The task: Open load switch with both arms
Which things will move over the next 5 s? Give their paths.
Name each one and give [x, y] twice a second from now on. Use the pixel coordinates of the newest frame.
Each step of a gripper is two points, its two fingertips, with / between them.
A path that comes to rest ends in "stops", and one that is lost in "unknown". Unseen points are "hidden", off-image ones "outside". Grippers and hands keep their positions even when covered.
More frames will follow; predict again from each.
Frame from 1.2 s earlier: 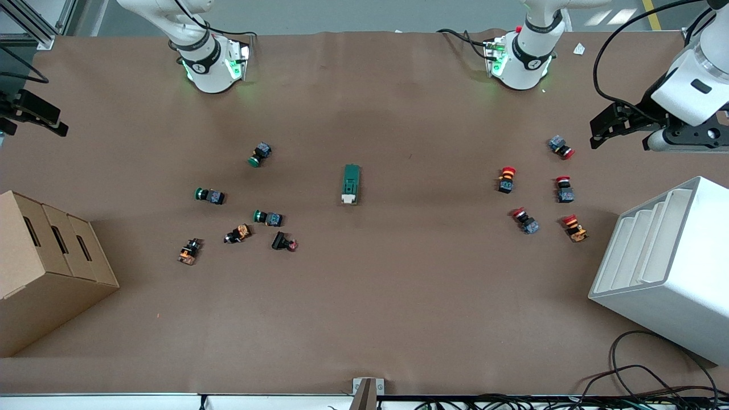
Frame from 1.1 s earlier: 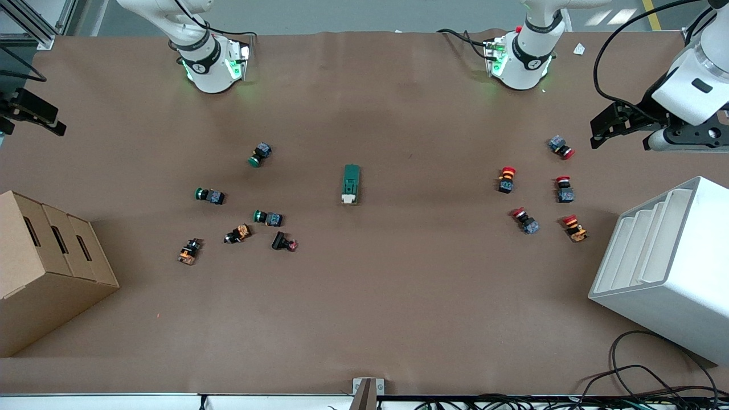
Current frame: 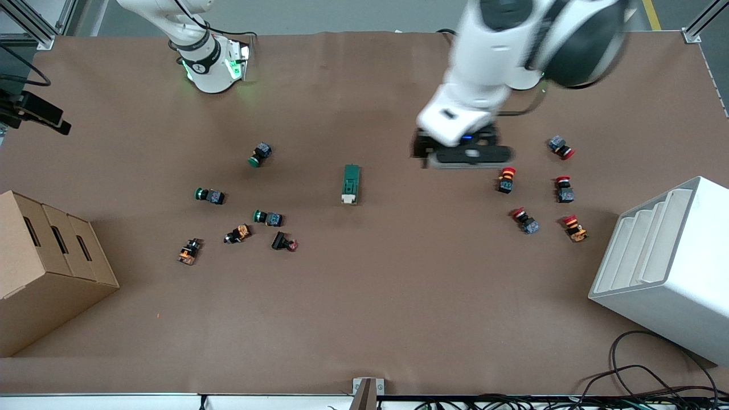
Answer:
robot's left gripper: [424, 165]/[467, 165] [344, 163]/[378, 156] [332, 167]/[362, 160] [339, 173]/[366, 171] stops
robot's right gripper: [25, 125]/[70, 131] [110, 133]/[148, 150] [193, 162]/[219, 188] [252, 190]/[269, 221] [304, 184]/[316, 214] [328, 175]/[336, 203] [336, 173]/[344, 200] [339, 161]/[348, 189] [341, 149]/[350, 176] [343, 142]/[352, 169] [343, 144]/[352, 171]

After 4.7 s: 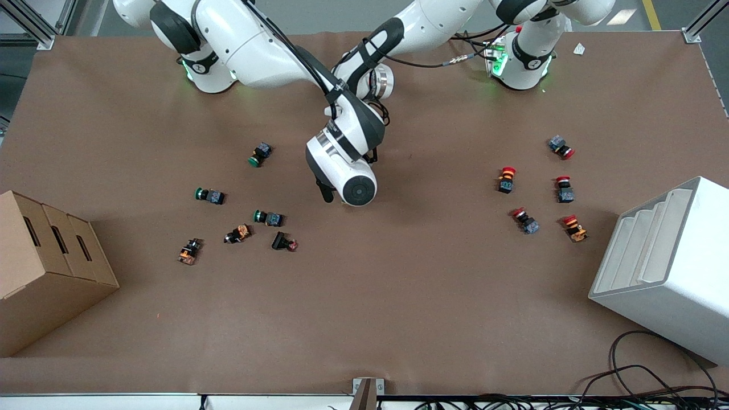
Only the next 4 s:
robot's left gripper: [338, 174]/[365, 175] [338, 173]/[365, 175] [337, 168]/[365, 167] [340, 174]/[373, 168] [383, 189]/[420, 177] [473, 182]/[518, 173] [563, 163]/[612, 162] [580, 150]/[629, 152] [591, 137]/[639, 140]
robot's right gripper: [343, 143]/[352, 170] [339, 149]/[349, 175] [279, 188]/[302, 213] [199, 222]/[233, 239] [111, 223]/[152, 233] [71, 209]/[114, 217] [46, 203]/[91, 211] [22, 186]/[70, 193] [29, 157]/[75, 163]

